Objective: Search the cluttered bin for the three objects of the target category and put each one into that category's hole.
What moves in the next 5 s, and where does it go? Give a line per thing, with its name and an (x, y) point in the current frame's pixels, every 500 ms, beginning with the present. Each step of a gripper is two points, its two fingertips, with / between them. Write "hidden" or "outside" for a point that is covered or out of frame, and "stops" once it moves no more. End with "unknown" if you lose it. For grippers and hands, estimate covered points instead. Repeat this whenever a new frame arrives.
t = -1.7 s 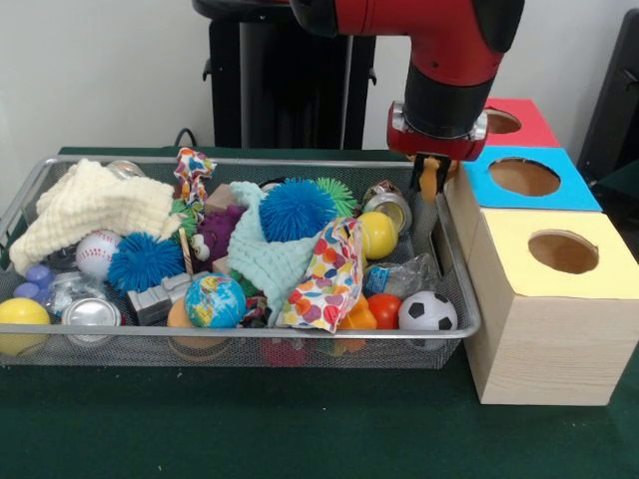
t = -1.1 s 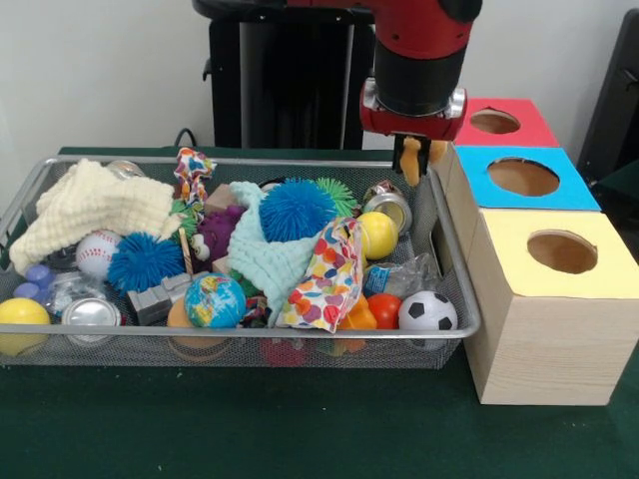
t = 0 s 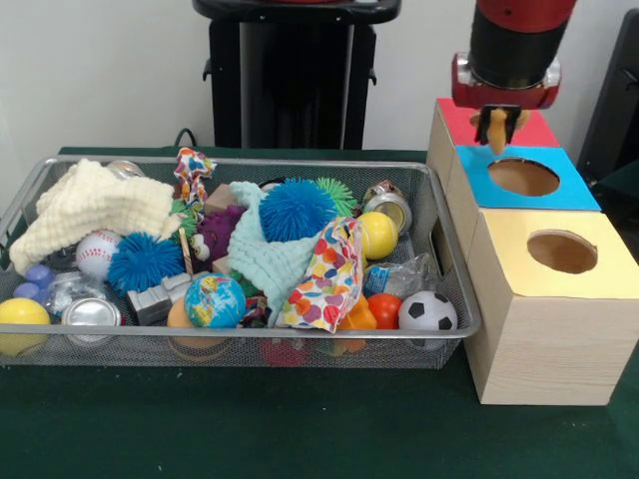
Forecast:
orange plush animal toy: (498, 127) (536, 120) (546, 127) (545, 134) (545, 128) (539, 119) (534, 108) (533, 103) (518, 104) (489, 114) (483, 118)
gripper: (478, 147)/(474, 146) (528, 136)/(524, 137) (534, 145)/(530, 145) (534, 150)/(530, 150) (533, 145)/(530, 145) (528, 136)/(525, 136) (522, 126)/(518, 126) (523, 122)/(520, 122) (515, 123)/(512, 123) (471, 140)/(467, 140) (471, 146)/(467, 146)

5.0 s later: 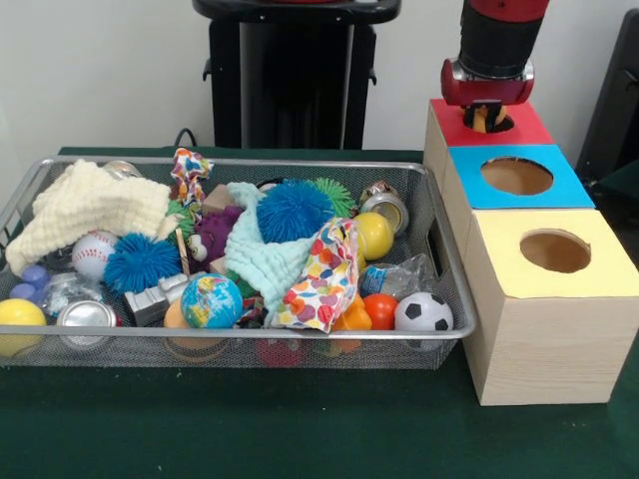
orange plush animal toy: (483, 118) (489, 121) (490, 122) (489, 122) (489, 121) (503, 98) (508, 87) (508, 90) (508, 93) stops
wooden sorting box with red, blue and yellow tops: (533, 249) (535, 250) (535, 250) (534, 250) (534, 249) (539, 243) (541, 234) (540, 237) (539, 241) stops
gripper: (471, 146)/(467, 146) (477, 149)/(470, 149) (493, 150)/(468, 151) (493, 150)/(468, 151) (493, 149)/(468, 151) (504, 119)/(478, 120) (510, 105)/(483, 106) (510, 106)/(483, 106) (510, 113)/(483, 113) stops

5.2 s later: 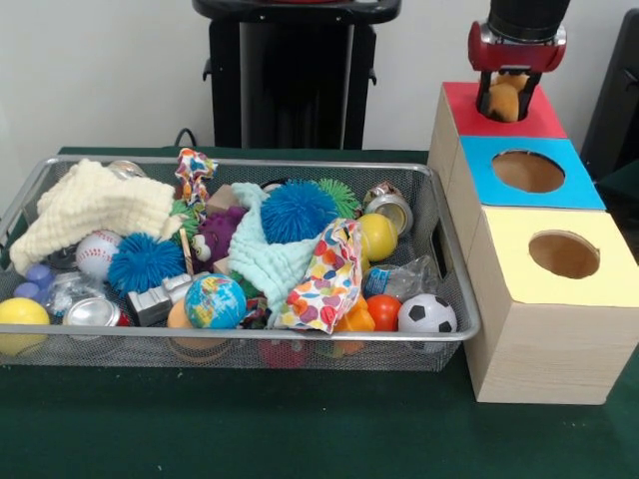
orange plush animal toy: (505, 98) (517, 93) (534, 91) (545, 104) (539, 136) (537, 139) (537, 139) (546, 140) (569, 144) (589, 181) (605, 234)
gripper: (508, 116)/(481, 116) (507, 115)/(504, 115) (527, 117)/(525, 117) (553, 111)/(517, 112) (555, 111)/(518, 112) (555, 111)/(518, 112) (553, 118)/(517, 119) (583, 132)/(546, 133) (623, 145)/(587, 148) (626, 156)/(590, 159) (615, 164)/(581, 166)

